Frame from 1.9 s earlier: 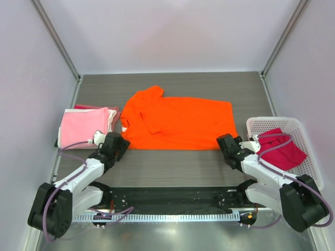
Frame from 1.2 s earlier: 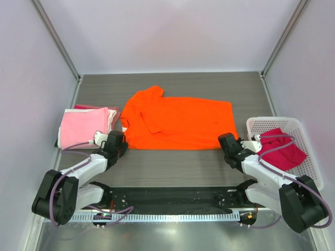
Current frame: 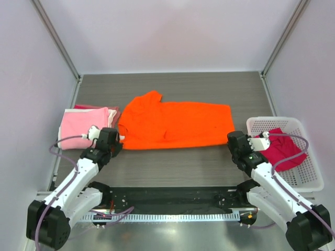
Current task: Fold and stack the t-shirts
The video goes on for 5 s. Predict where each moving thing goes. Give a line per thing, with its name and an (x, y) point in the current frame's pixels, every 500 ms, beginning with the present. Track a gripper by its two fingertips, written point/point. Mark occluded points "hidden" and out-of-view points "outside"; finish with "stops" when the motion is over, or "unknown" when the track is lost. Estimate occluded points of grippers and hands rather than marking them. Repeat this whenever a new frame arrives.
orange t-shirt: (174, 123) (173, 134) stops
robot's left gripper: (119, 145)/(119, 145) (113, 162)/(121, 152) (114, 131)/(129, 121) (124, 103)/(137, 94) (126, 106)/(137, 98) (135, 104)/(140, 100) (139, 102)/(139, 102) (133, 95)/(134, 95) stops
robot's right gripper: (233, 141)/(233, 141) (231, 145)/(238, 156) (216, 113)/(227, 118) (223, 110)/(231, 113) (220, 110)/(228, 113) (217, 113)/(222, 115) (222, 113)/(222, 113) (222, 114)/(222, 114) (217, 119)/(226, 123) (223, 114)/(230, 118) (227, 112)/(227, 112)

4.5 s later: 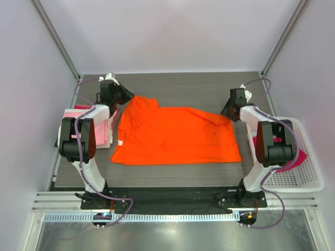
robot's left gripper: (133, 95)/(133, 95) (133, 95)/(133, 95) (133, 97)/(133, 97) (133, 95)/(133, 95) (132, 95)/(132, 95) (131, 96)/(134, 94) (134, 99)/(139, 95) (136, 96)/(140, 93) (140, 92)/(142, 90) (142, 92)/(142, 92) (141, 88)/(141, 88)
robot's right gripper: (223, 114)/(230, 118) (227, 111)/(227, 111) (229, 101)/(233, 104) (226, 99)/(230, 103) (229, 102)/(233, 104) (228, 104)/(229, 104) (228, 104)/(228, 104) (228, 104)/(228, 104) (228, 104)/(228, 104) (226, 103)/(226, 103) (226, 98)/(226, 98)

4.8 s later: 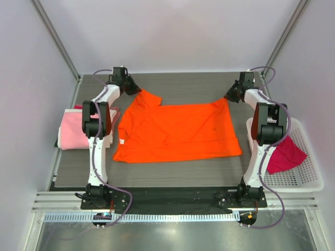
orange t-shirt: (176, 130) (176, 129) (175, 129) (176, 130) (176, 133) (176, 137) (177, 139) stops
robot's left gripper: (141, 90)/(142, 90) (140, 87)/(140, 87) (141, 87)/(141, 87) (135, 91)/(135, 91) (135, 104)/(135, 104) (134, 110)/(134, 110) (130, 119)/(130, 119) (129, 137)/(130, 137) (125, 151)/(137, 147) (122, 135)/(135, 129) (123, 133)/(129, 129)
robot's right gripper: (225, 97)/(225, 97) (226, 101)/(226, 101) (227, 105)/(227, 105) (229, 104)/(229, 104) (232, 107)/(232, 107) (235, 115)/(235, 115) (236, 118)/(236, 118) (234, 122)/(239, 126) (211, 119)/(218, 123) (177, 120)/(184, 122) (174, 124)/(180, 125)

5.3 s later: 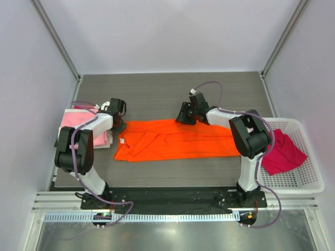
robot's left gripper: (119, 132)/(121, 131) (115, 129)/(124, 122) (132, 127)/(140, 121) (136, 127)/(143, 122) (136, 126)/(143, 121) (134, 129)/(143, 123) (143, 129)/(155, 125) (147, 135)/(158, 131) (138, 132)/(152, 127) (125, 141)/(141, 132) (131, 134)/(145, 126)
robot's right gripper: (177, 121)/(183, 123) (179, 117)/(188, 119) (158, 119)/(164, 119) (146, 131)/(150, 131) (149, 146)/(153, 145) (160, 144)/(164, 142) (176, 128)/(182, 127) (186, 132)/(189, 132) (194, 131)/(205, 130) (209, 133)/(226, 138) (210, 132)/(226, 137)

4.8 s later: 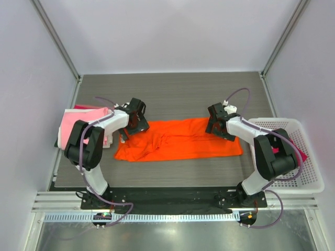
orange t-shirt: (178, 139) (179, 134) (182, 134) (180, 131) (176, 126) (174, 125) (172, 130) (169, 135) (169, 138) stops
robot's left gripper: (129, 138)/(144, 131) (134, 119)/(148, 113) (153, 104)/(165, 98) (147, 100)/(159, 93) (138, 98)/(149, 89) (137, 97)/(147, 88) (137, 97)/(147, 88) (143, 97)/(154, 89) (165, 95)/(177, 88) (152, 84)/(167, 77) (144, 103)/(157, 97)
robot's right gripper: (211, 133)/(228, 139) (206, 138)/(222, 144) (182, 151)/(199, 156) (204, 142)/(220, 149) (208, 150)/(208, 150) (211, 152)/(211, 152) (215, 157)/(215, 157) (178, 172)/(178, 172) (165, 150)/(172, 150) (190, 110)/(200, 114) (180, 95)/(187, 99)

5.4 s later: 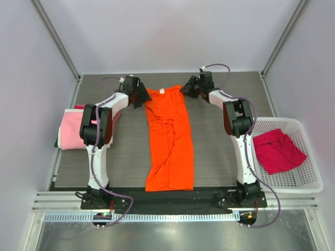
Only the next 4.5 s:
orange t-shirt: (170, 139) (170, 135) (170, 133) (170, 133) (170, 133) (170, 133) (170, 133) (170, 129) (170, 122) (171, 116)
robot's left gripper: (144, 105)/(151, 100) (150, 95)/(152, 93) (147, 94)/(156, 86) (141, 126)/(153, 118) (135, 166)/(145, 162) (140, 175)/(148, 171) (145, 179)/(150, 176) (149, 181)/(149, 180) (154, 160)/(154, 159) (150, 126)/(150, 126)
robot's right gripper: (179, 91)/(183, 94) (184, 91)/(184, 91) (187, 83)/(191, 88) (189, 115)/(195, 120) (192, 164)/(199, 167) (189, 176)/(193, 177) (191, 178)/(191, 178) (193, 178)/(193, 178) (191, 157)/(191, 157) (192, 123)/(192, 123)

